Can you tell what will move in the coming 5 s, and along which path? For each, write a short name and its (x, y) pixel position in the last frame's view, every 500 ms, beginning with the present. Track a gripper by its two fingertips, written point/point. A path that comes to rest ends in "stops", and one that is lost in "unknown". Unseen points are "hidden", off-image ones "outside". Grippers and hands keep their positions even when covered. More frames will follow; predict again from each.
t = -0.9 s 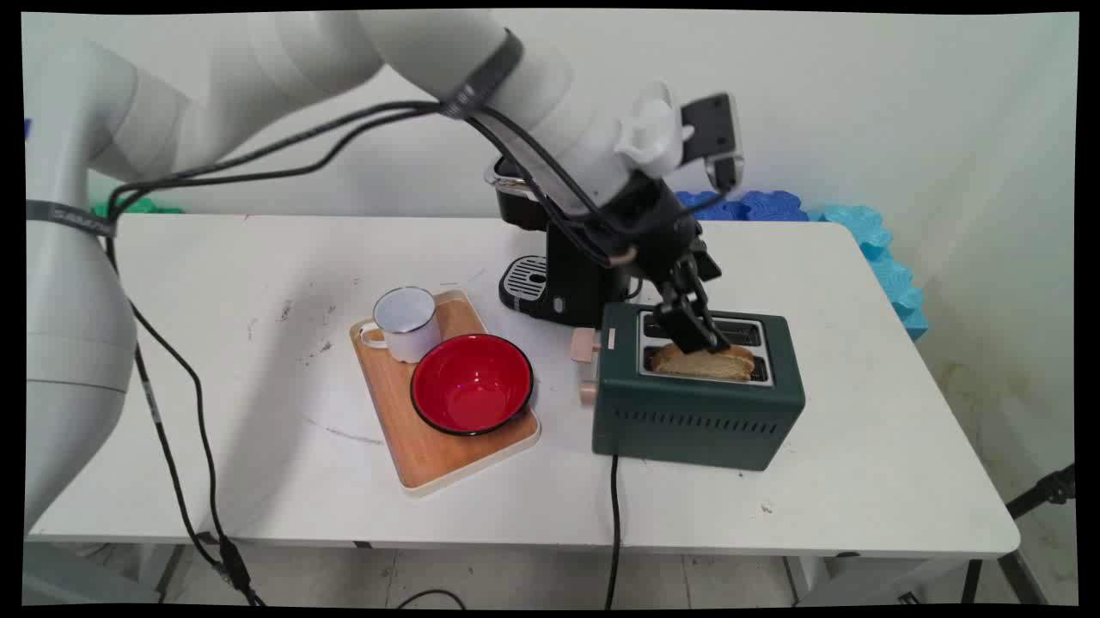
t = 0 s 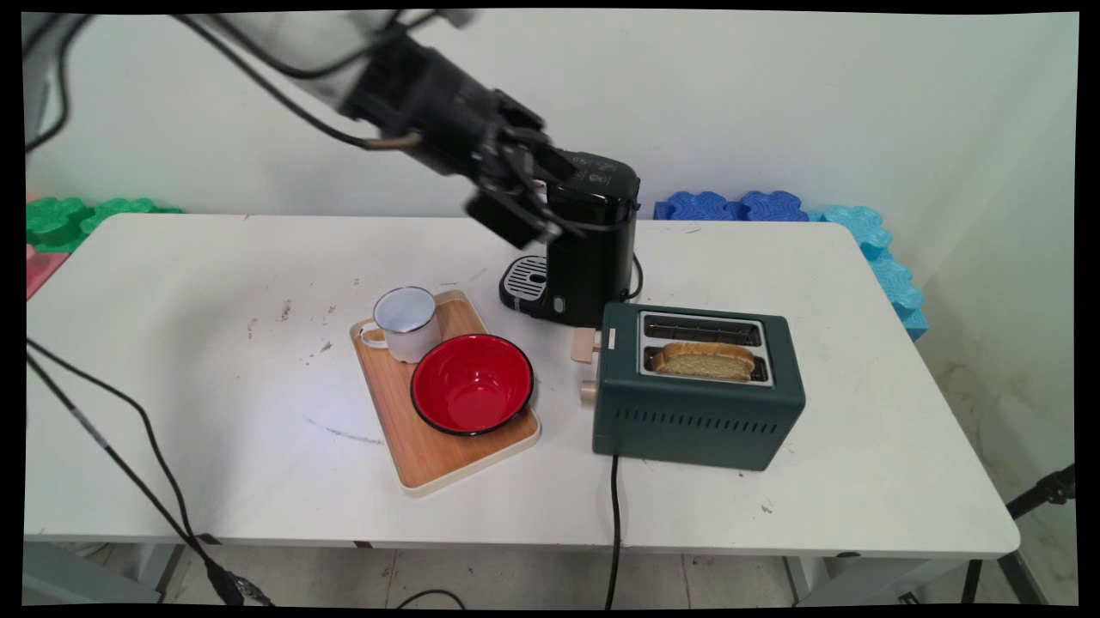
black robot gripper: (557, 232)/(572, 170) (449, 240)/(457, 175) (357, 259)/(371, 194) (347, 269)/(361, 204) (337, 279)/(350, 215) (415, 270)/(421, 207) (478, 287)/(482, 223) (517, 301)/(520, 267) (548, 315)/(550, 306) (561, 329)/(564, 320) (573, 337)/(577, 329)

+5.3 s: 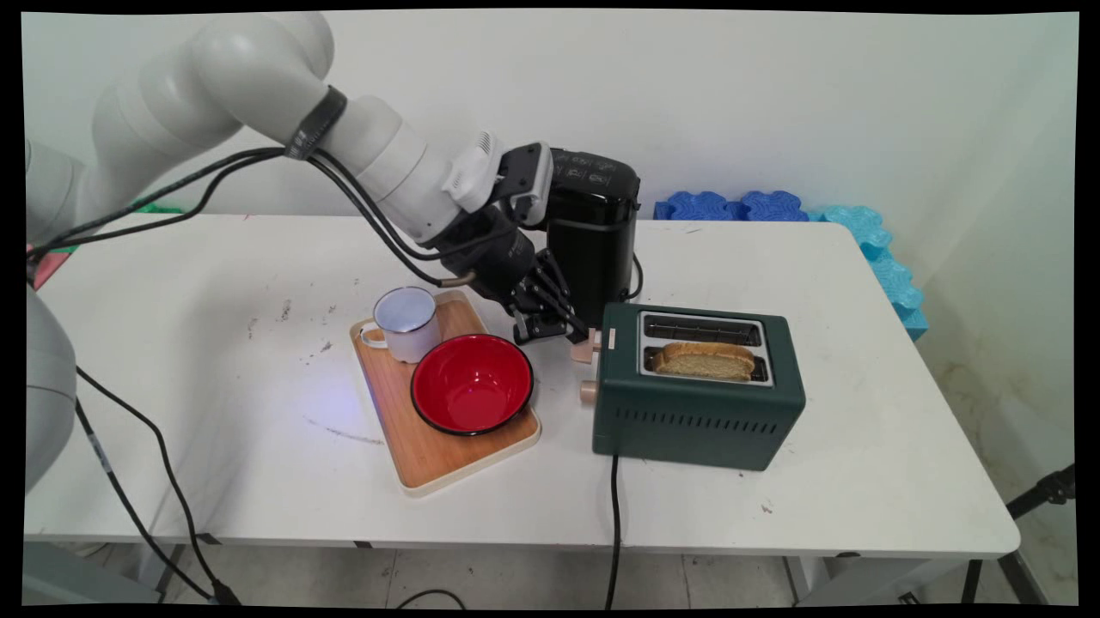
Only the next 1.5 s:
beige toaster lever: (584, 345) (584, 355) (584, 365) (584, 373)
black robot gripper: (581, 340)/(584, 331) (582, 350)/(586, 341) (583, 359)/(588, 351) (584, 367)/(589, 359)

